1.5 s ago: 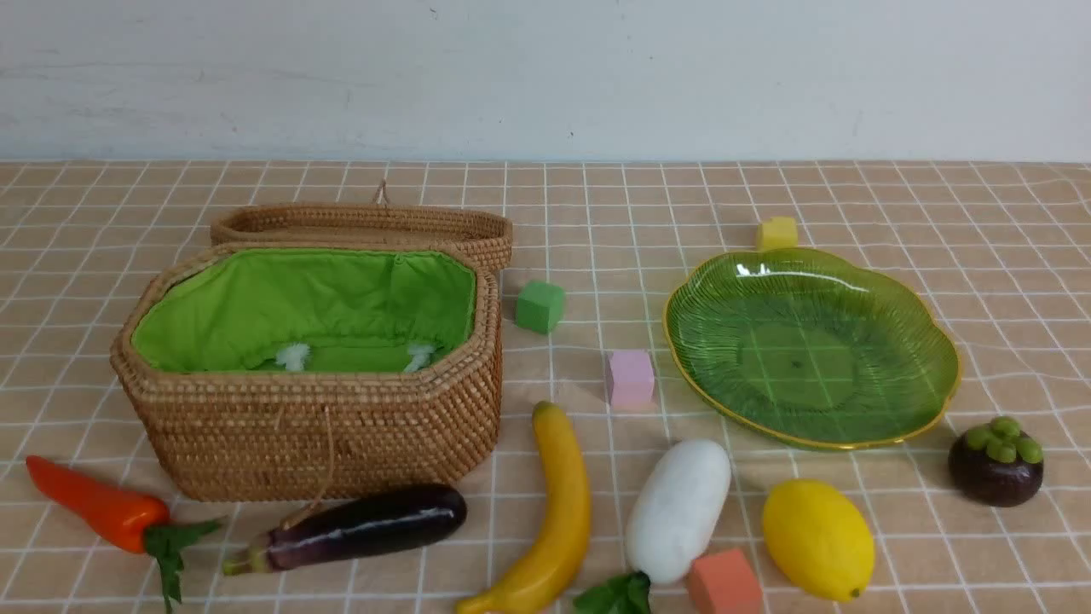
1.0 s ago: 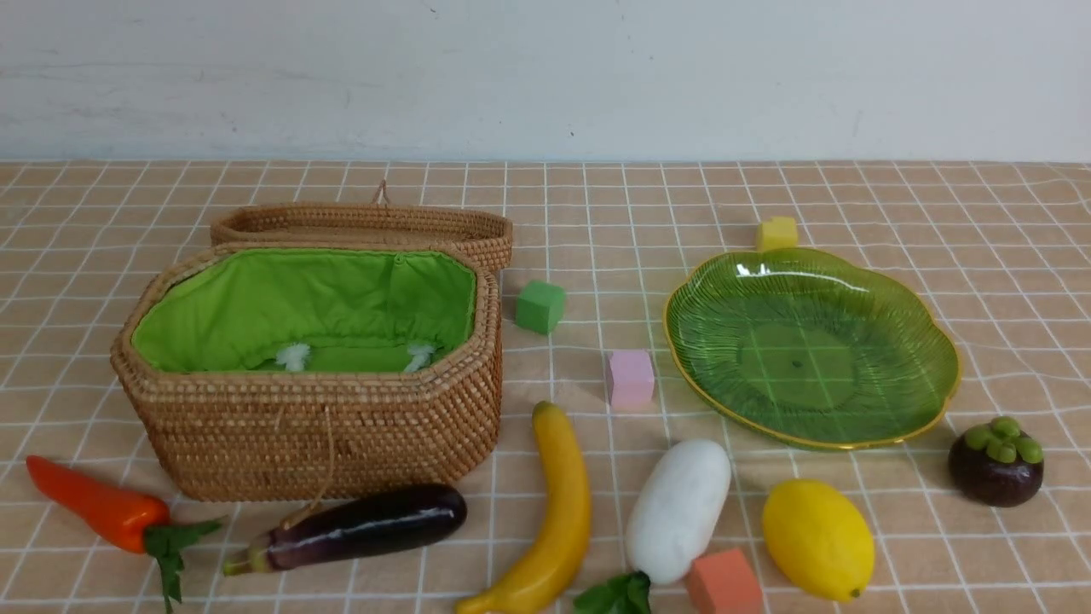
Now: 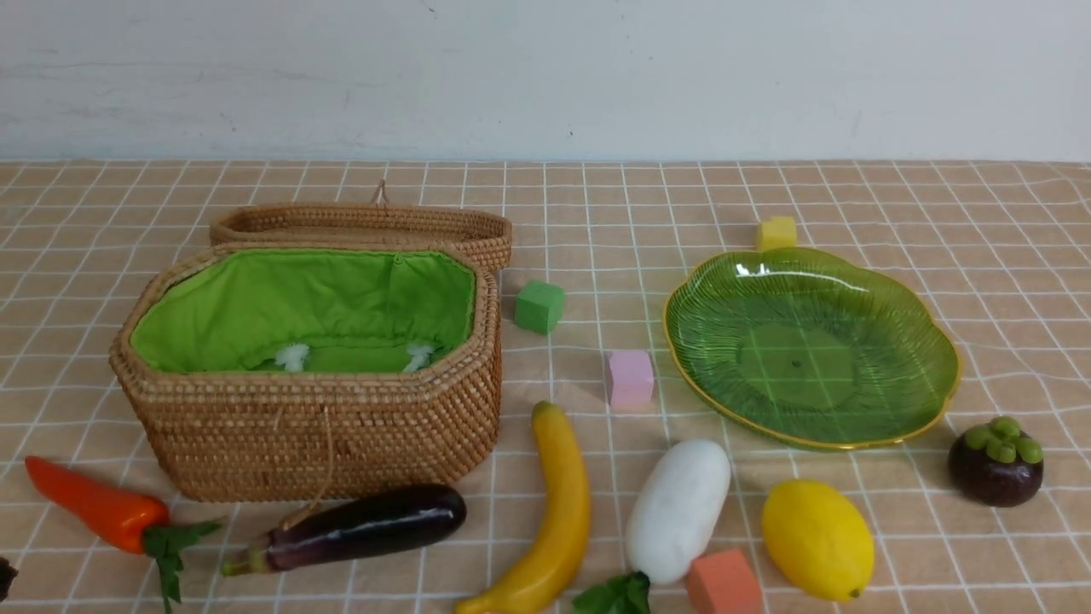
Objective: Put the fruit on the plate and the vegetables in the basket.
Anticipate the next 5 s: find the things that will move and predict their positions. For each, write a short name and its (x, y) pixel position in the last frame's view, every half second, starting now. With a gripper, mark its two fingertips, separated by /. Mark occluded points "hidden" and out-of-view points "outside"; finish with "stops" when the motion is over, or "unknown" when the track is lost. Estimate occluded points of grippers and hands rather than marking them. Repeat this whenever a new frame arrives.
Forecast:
orange carrot with green leaves: (116, 513) (116, 513) (116, 513) (116, 513) (116, 513) (89, 532) (3, 452) (218, 235) (293, 305) (317, 336) (341, 367)
robot's left gripper: outside outside (185, 522)/(185, 522) outside (13, 504)/(82, 457) (46, 492)/(76, 471) outside (340, 170)/(352, 201) (391, 199)/(414, 277) (397, 456)/(397, 457) (362, 511)/(385, 593)

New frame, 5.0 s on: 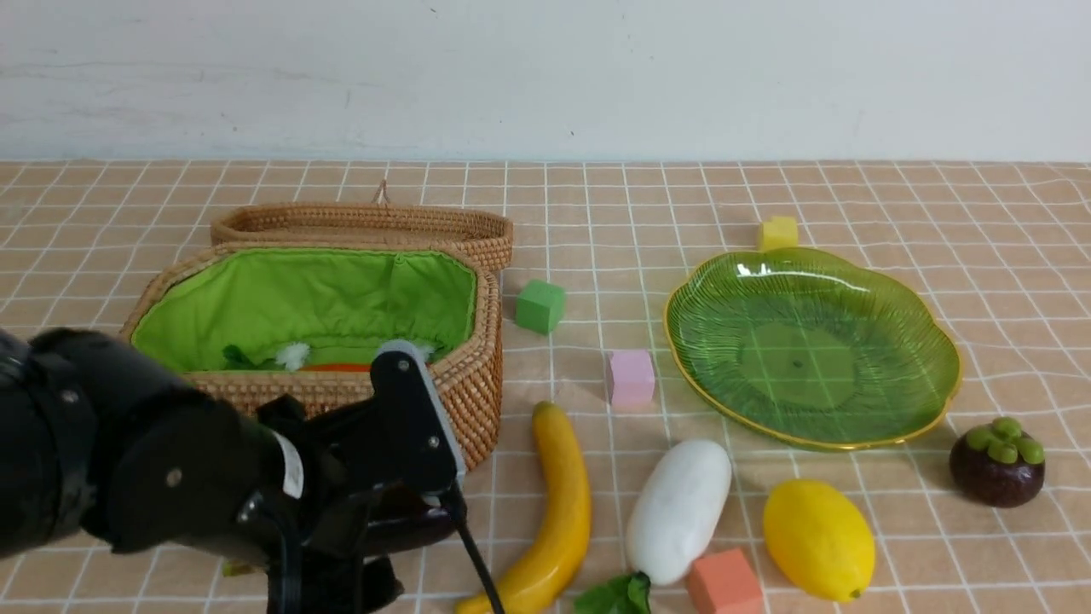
purple eggplant: (356, 527) (357, 551) (358, 574) (337, 525) (285, 366) (244, 239) hidden hidden hidden hidden hidden
yellow banana: (557, 520) (557, 520) (557, 520) (558, 521) (560, 525) (561, 527) (561, 527) (561, 527) (559, 508) (610, 414) (667, 394)
robot's left gripper: (362, 511)/(385, 593) (383, 535)/(394, 601) (380, 573)/outside (426, 566)/outside (386, 467)/(399, 539) (326, 203)/(345, 264) (368, 236)/(428, 293) (519, 516)/(567, 551) (539, 531)/(577, 558) (598, 426)/(640, 452) (802, 326)/(834, 357)

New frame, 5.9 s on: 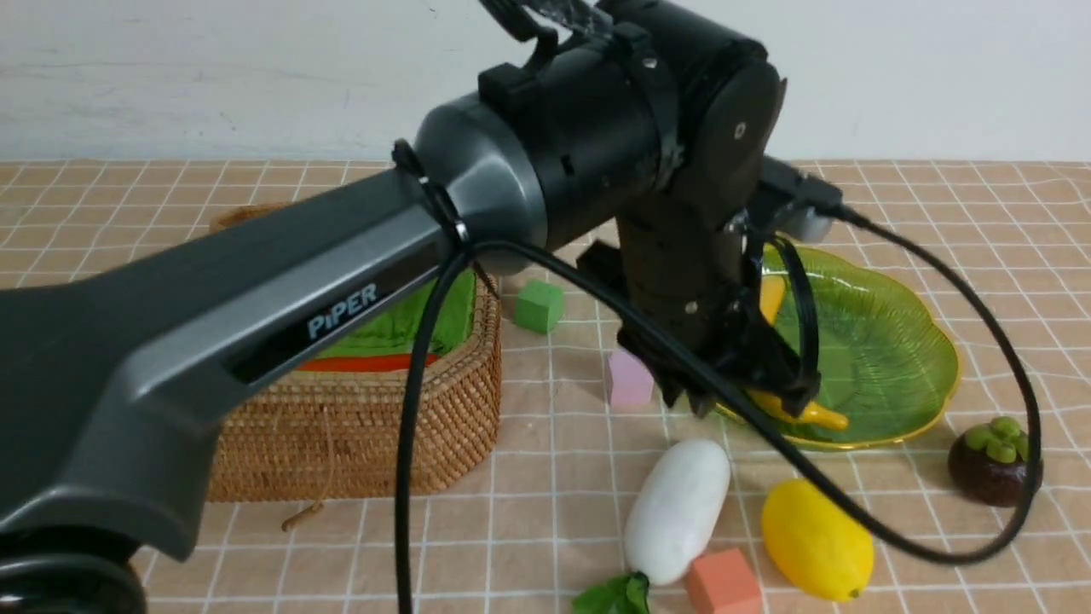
white radish with green leaves: (673, 518) (653, 509) (597, 416) (498, 295) (412, 315) (361, 327) stops
yellow lemon: (818, 539) (818, 539) (818, 539) (818, 539) (818, 539) (819, 540) (822, 541) (832, 545) (842, 435) (846, 342) (846, 317)
robot's left gripper: (682, 394)/(705, 410) (650, 457)/(714, 511) (633, 435)/(685, 483) (373, 206)/(408, 267) (331, 191)/(377, 265) (278, 173)/(278, 173) (153, 526)/(153, 526) (133, 532)/(133, 532) (167, 375)/(167, 375) (172, 367)/(173, 368) (172, 368)/(173, 369)
robot's right gripper: outside outside outside outside outside (902, 465)/(920, 459) (804, 523)/(865, 503) (757, 562)/(826, 542) (801, 305)/(873, 305) (845, 301)/(929, 305) (957, 438)/(1042, 444)

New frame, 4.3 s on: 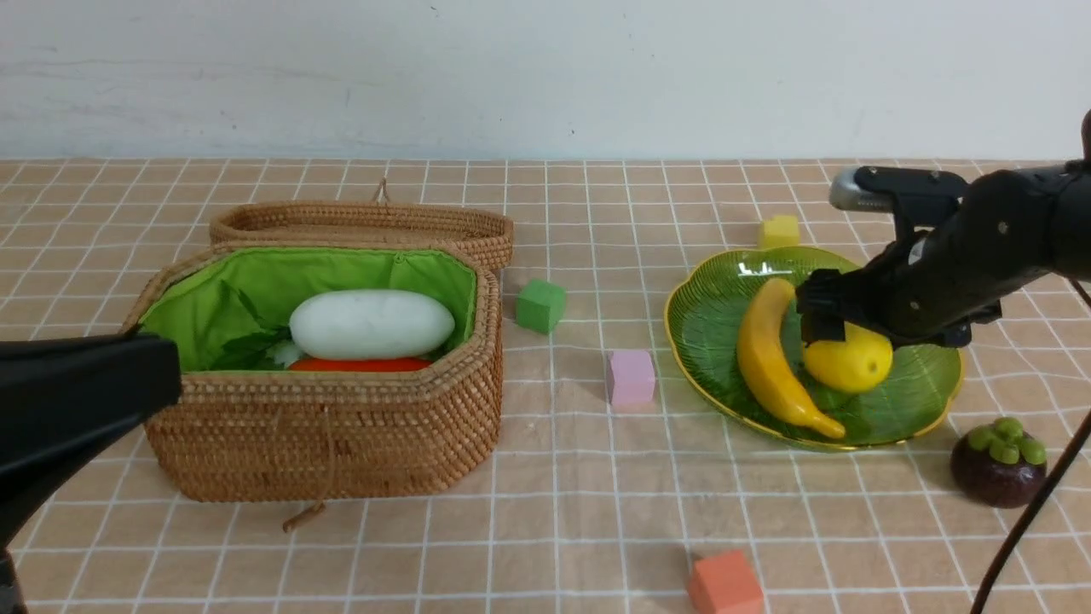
yellow lemon: (846, 351) (846, 327) (844, 310) (840, 305) (843, 303) (840, 298) stops
dark purple mangosteen: (996, 464) (994, 464) (984, 442) (961, 386) (898, 359) (840, 347) (817, 337) stops
robot's left gripper: (172, 366)/(172, 366) (172, 367)/(173, 368) (174, 388)/(175, 389) (173, 389)/(176, 391) (173, 382)/(177, 384) (128, 407)/(133, 410) (64, 591)/(69, 595) (96, 612)/outside outside stops
robot's right gripper: (798, 332)/(878, 334) (984, 421)/(1077, 424) (932, 458)/(1009, 464) (954, 417)/(1037, 424) (855, 336)/(935, 339) (994, 321)/(1049, 318) outside outside outside outside outside

